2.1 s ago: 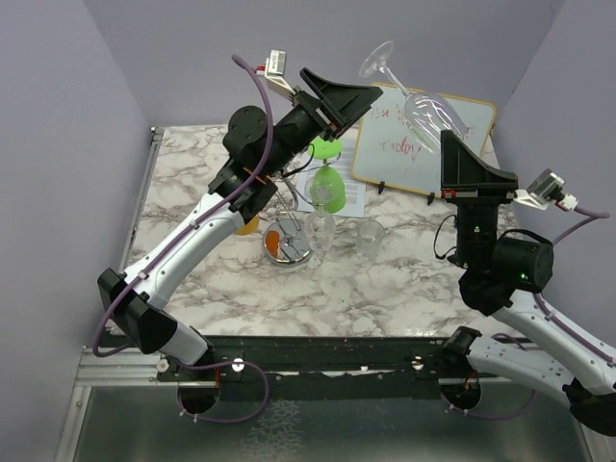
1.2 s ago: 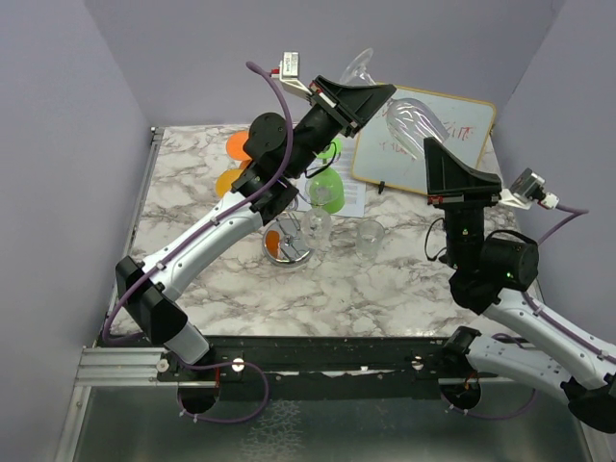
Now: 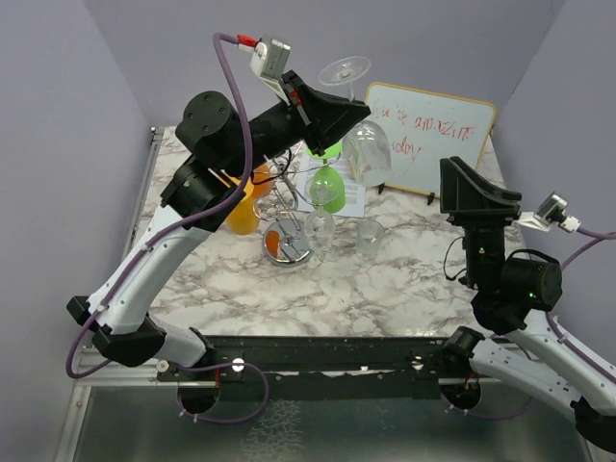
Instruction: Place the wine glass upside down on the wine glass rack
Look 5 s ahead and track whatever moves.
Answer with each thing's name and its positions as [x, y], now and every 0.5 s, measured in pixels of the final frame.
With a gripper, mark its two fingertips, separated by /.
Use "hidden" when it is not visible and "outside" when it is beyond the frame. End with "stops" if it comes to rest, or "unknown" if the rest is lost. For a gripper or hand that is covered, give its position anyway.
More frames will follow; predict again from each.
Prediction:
tall clear wine glass: [361, 131] [303, 196] [291, 242] [283, 245] [282, 240] [283, 236] [279, 233] [276, 226] [277, 224] stops
robot's left gripper: [366, 104]/[366, 104] [304, 186]/[304, 186] [306, 232]/[306, 232] [295, 236]/[295, 236] [293, 228]/[293, 228] [292, 228]/[292, 228] [288, 227]/[289, 228] [268, 227]/[291, 245] [254, 220]/[274, 234] [275, 218]/[285, 217] [282, 211]/[282, 211]
robot's right gripper: [443, 157]/[452, 154] [440, 155]/[451, 157] [380, 135]/[401, 128] [308, 185]/[320, 180] [297, 195]/[306, 195] [290, 207]/[295, 209] [285, 215]/[285, 215] [285, 220]/[285, 221] [287, 219]/[287, 219] [288, 219]/[288, 220] [292, 212]/[295, 214]

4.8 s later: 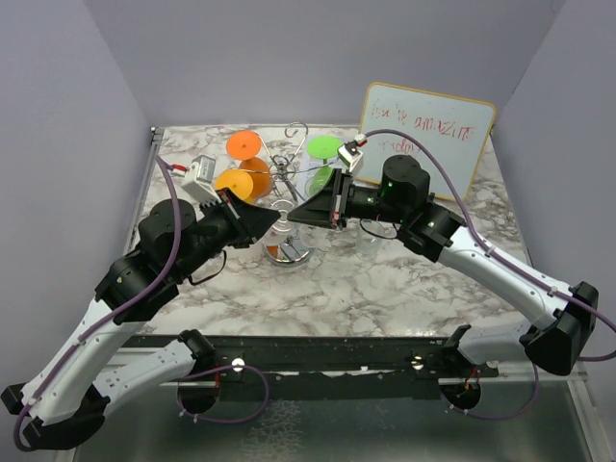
tall clear wine glass: [279, 221] [279, 221] [276, 221] [270, 212] [263, 210] [258, 209] [268, 215] [265, 221] [270, 227] [272, 229] [266, 232]
robot's left gripper: [279, 214]/[279, 214] [285, 212]/[285, 212] [275, 206]/[275, 206] [267, 195]/[267, 195] [252, 194]/[252, 194] [253, 198]/[253, 198] [264, 202]/[264, 202] [254, 206]/[254, 206] [268, 214]/[268, 214] [272, 214]/[274, 213] [267, 215]/[276, 207]
robot's right gripper: [289, 216]/[290, 217] [296, 203]/[304, 209] [316, 189]/[326, 193] [321, 187]/[331, 190] [321, 187]/[331, 190] [321, 187]/[332, 190] [323, 186]/[335, 190] [323, 186]/[335, 190] [323, 185]/[335, 189] [326, 187]/[338, 191] [328, 187]/[341, 192]

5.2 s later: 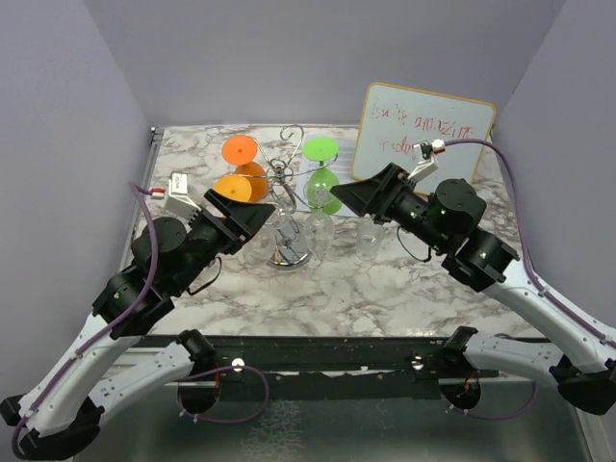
tall clear wine glass: [264, 234] [278, 230] [276, 233] [272, 231] stops
short clear goblet: [370, 239] [370, 239] [370, 239] [370, 239] [372, 238] [389, 221] [417, 181] [421, 157] [412, 146] [403, 146] [398, 152]
robot's left gripper: [260, 217]/[272, 206] [239, 222]/[254, 212] [187, 201]/[214, 203] [202, 187]/[238, 195] [213, 184]/[250, 193] [251, 175]/[284, 186] [308, 154]/[335, 152] [345, 142]/[360, 129] [391, 160]/[402, 145] [405, 154]/[415, 137] [405, 146]/[413, 134]
robot's right gripper: [334, 187]/[347, 191] [354, 182]/[372, 187] [374, 206]/[399, 213] [377, 226]/[391, 230] [380, 233]/[381, 233] [404, 216]/[405, 216] [437, 185]/[438, 186] [449, 156]/[450, 157] [432, 147]/[432, 147] [418, 146]/[419, 145] [414, 150]/[417, 148]

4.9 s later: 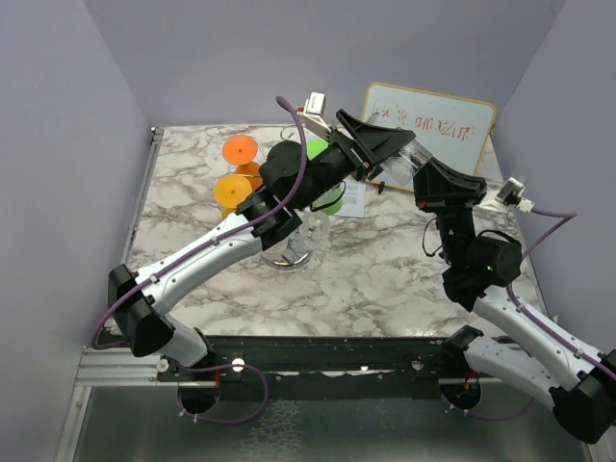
short clear goblet: [398, 152] [397, 150] [390, 150] [380, 145] [378, 146] [379, 149] [395, 142] [392, 141] [388, 143] [382, 147] [377, 146]
robot's left gripper: [405, 146]/[412, 132] [399, 143]/[412, 139] [391, 135]/[410, 146] [387, 129]/[406, 158] [382, 122]/[401, 154] [381, 124]/[402, 159] [353, 114]/[387, 145] [359, 129]/[385, 134] [374, 137]/[383, 139] [372, 137]/[374, 138] [373, 145]/[373, 145]
robot's right gripper: [415, 148]/[416, 148] [413, 160]/[425, 154] [438, 175]/[450, 171] [419, 110]/[430, 113] [373, 131]/[378, 132] [382, 135]/[383, 135] [399, 126]/[400, 126] [396, 128]/[397, 129] [392, 132]/[393, 132] [387, 136]/[388, 136] [383, 134]/[383, 134]

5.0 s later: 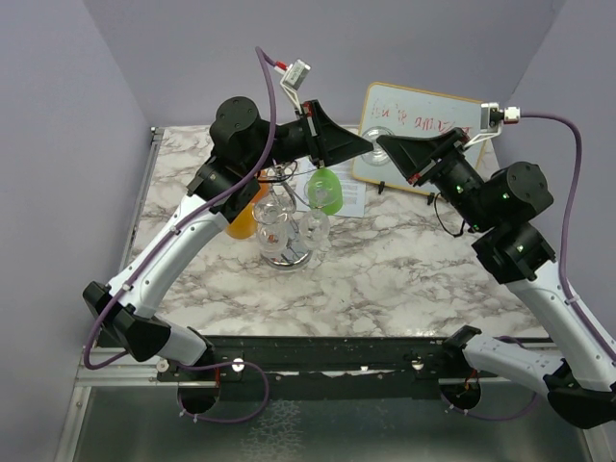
short clear goblet: [377, 146] [370, 139] [337, 111] [291, 97] [273, 117] [272, 132] [278, 142] [285, 147] [294, 147] [296, 140] [290, 139]
robot's left gripper: [373, 145]/[373, 145] [365, 134]/[365, 134] [332, 88]/[332, 88] [279, 74]/[279, 74] [268, 106]/[268, 106] [269, 120]/[269, 120] [274, 132]/[274, 132] [281, 137]/[281, 137] [291, 134]/[291, 134] [294, 125]/[294, 125] [287, 120]/[287, 120]
robot's right gripper: [383, 134]/[383, 134] [377, 126]/[387, 127] [394, 120]/[407, 124] [397, 123]/[411, 128] [395, 127]/[408, 133] [397, 130]/[410, 135] [388, 131]/[402, 137] [388, 131]/[402, 137] [390, 130]/[403, 137] stops

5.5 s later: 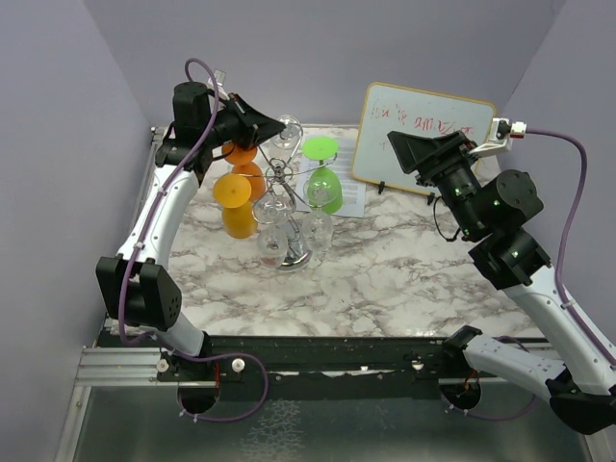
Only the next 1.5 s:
robot's left gripper: [282, 124]/[282, 124] [275, 125]/[280, 117] [264, 115]/[273, 104] [232, 118]/[257, 105]
robot's right gripper: [392, 132]/[405, 138] [392, 133]/[405, 139] [393, 134]/[406, 140] [401, 155]/[425, 164]

